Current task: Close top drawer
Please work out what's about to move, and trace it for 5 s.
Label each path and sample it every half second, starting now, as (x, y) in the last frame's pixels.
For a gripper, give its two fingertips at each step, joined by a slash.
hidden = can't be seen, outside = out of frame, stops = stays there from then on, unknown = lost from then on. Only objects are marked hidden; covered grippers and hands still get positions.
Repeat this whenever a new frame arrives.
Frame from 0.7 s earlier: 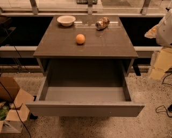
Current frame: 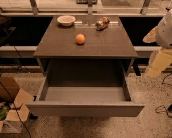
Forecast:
gray drawer: (85, 88) (85, 88) (85, 88) (85, 88) (85, 88) (85, 88) (85, 87) (85, 82) (85, 81) (85, 80) (85, 79)
robot gripper: (144, 40)/(148, 78) (139, 61)/(139, 85) (137, 78)/(135, 96) (135, 90)/(133, 106) (131, 99)/(129, 112) (126, 104)/(123, 115) (123, 105)/(121, 115) (123, 103)/(120, 113) (122, 102)/(120, 112) (121, 100)/(118, 109) (118, 93)/(114, 102)

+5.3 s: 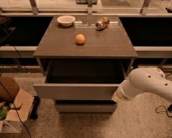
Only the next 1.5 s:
gray drawer: (85, 77) (85, 75) (85, 73) (85, 71)
robot gripper: (117, 91)/(113, 100) (114, 84)/(110, 92) (113, 79)/(108, 87) (110, 78)/(106, 90)

